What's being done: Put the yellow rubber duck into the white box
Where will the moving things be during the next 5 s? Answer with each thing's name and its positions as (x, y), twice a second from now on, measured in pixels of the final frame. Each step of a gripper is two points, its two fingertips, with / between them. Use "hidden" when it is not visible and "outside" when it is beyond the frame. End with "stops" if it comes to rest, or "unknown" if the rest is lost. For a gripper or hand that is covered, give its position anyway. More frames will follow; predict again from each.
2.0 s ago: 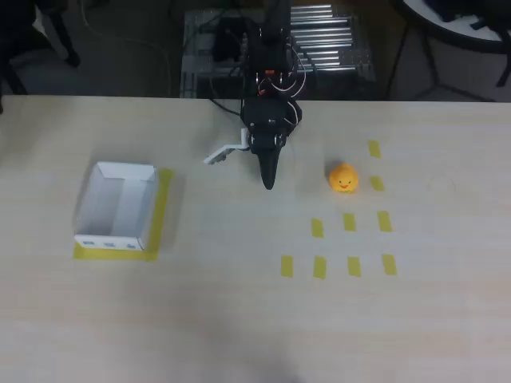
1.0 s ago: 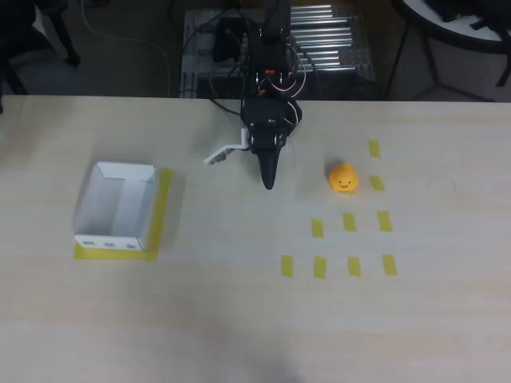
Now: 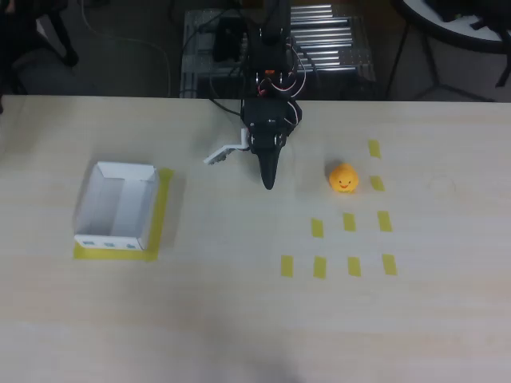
gripper: (270, 191)/(270, 191) (270, 191)/(270, 191) (271, 191)/(271, 191) (270, 187)/(270, 187) (272, 172)/(272, 172) (295, 169)/(303, 175) (311, 148)/(361, 161) (318, 158)/(375, 173) (317, 166)/(371, 181) (321, 170)/(373, 187) (324, 172)/(375, 191)

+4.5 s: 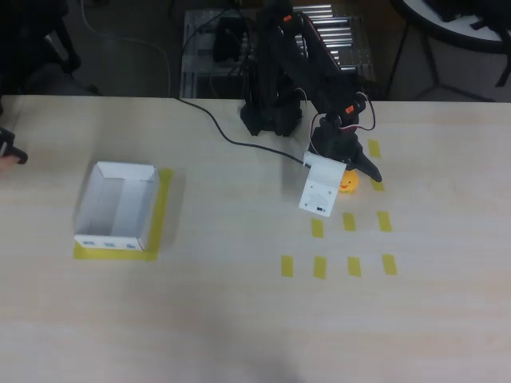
yellow rubber duck: (343, 178) hidden hidden hidden (309, 188) (173, 159) (129, 173) (125, 193) (118, 205) (123, 206) (125, 207)
gripper: (321, 170)/(373, 187) (324, 172)/(375, 191) (330, 180)/(369, 196) (335, 184)/(346, 189) (328, 196)/(333, 201) (152, 160)/(147, 161) (125, 180)/(120, 183) (118, 187)/(113, 190) (116, 190)/(102, 198) (141, 192)/(140, 192) (250, 169)/(250, 169)

